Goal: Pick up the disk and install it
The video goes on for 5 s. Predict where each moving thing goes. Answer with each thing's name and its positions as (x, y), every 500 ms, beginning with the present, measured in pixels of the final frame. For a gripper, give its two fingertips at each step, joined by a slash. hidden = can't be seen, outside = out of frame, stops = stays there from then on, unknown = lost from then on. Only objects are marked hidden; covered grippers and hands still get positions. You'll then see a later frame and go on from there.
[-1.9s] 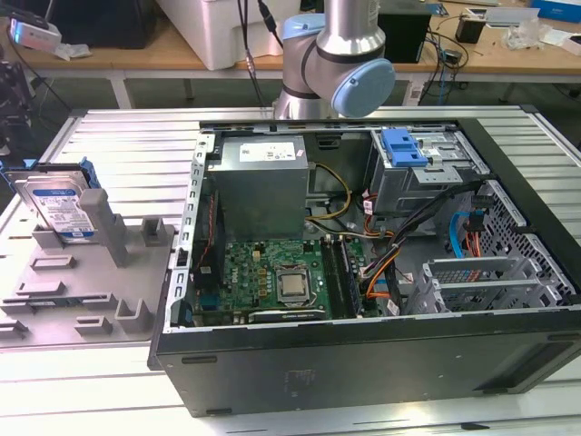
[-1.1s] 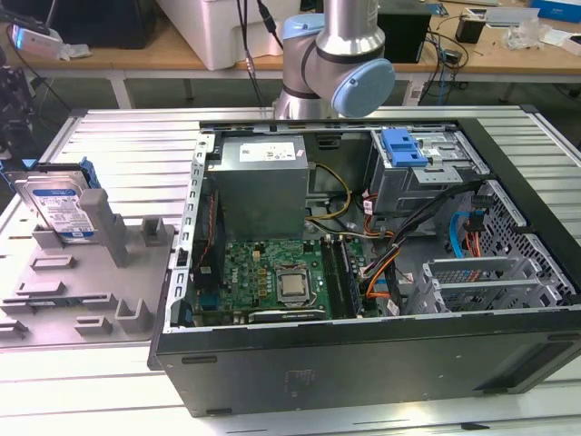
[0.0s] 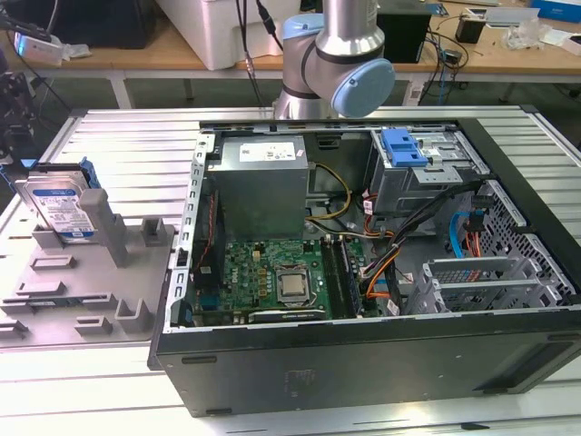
gripper: (29, 160)/(17, 179) (30, 162)/(17, 181) (31, 165)/(19, 184) (32, 167)/(20, 186) (34, 169)/(22, 188) (35, 172)/(23, 191) (35, 174)/(23, 193) (35, 175)/(24, 194) (36, 177)/(25, 196) stops

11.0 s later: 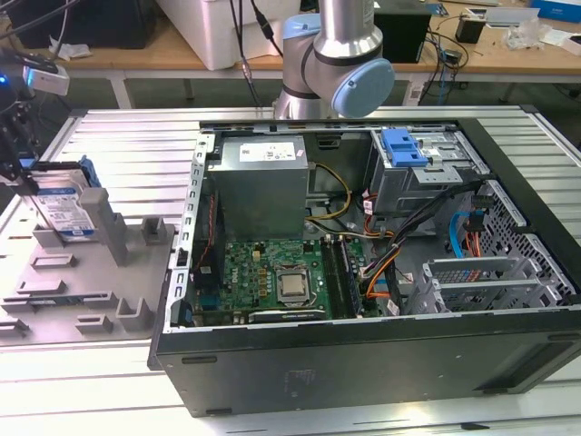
hard disk in blue caddy: (62, 202) (60, 199) (59, 196) (58, 193) (56, 191) (54, 187) (52, 183) (50, 179) (48, 175) (45, 171) (43, 166)
gripper: (34, 184)/(26, 197) (33, 182)/(25, 195) (31, 179)/(23, 192) (29, 176)/(20, 189) (26, 173)/(18, 185) (24, 169)/(16, 182) (21, 165)/(13, 178) (19, 161)/(10, 174) (16, 157)/(7, 169) (13, 152)/(4, 164) (10, 147)/(0, 159)

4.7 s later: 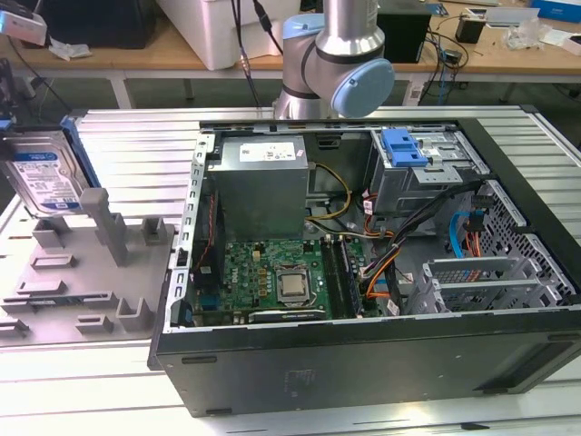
hard disk in blue caddy: (45, 169) (42, 163) (40, 158) (37, 153) (35, 147) (31, 139) (28, 133) (24, 127) (20, 120) (16, 113) (13, 106)
gripper: (12, 150)/(2, 162) (8, 144)/outside (4, 138)/outside outside outside outside outside outside outside outside outside

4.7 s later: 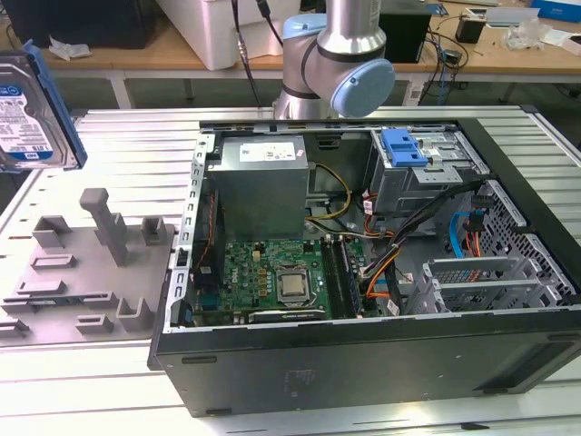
hard disk in blue caddy: (15, 110) (11, 103) (10, 101) (10, 101) (7, 97) (5, 93) (5, 93) (7, 92) (10, 92) (17, 91) (24, 91)

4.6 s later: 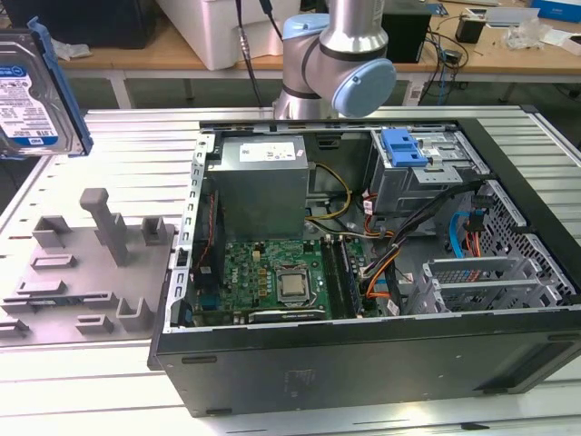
hard disk in blue caddy: (18, 91) (26, 91) (34, 91) (44, 91) (54, 91) (66, 91) (78, 91) (89, 91) (100, 91) (111, 91) (121, 92)
gripper: outside outside outside outside (9, 64)/outside (22, 63)/(11, 74) (34, 63)/(23, 74) (43, 62)/(33, 74) (54, 62)/(44, 74) (65, 62)/(56, 74) (77, 63)/(68, 74)

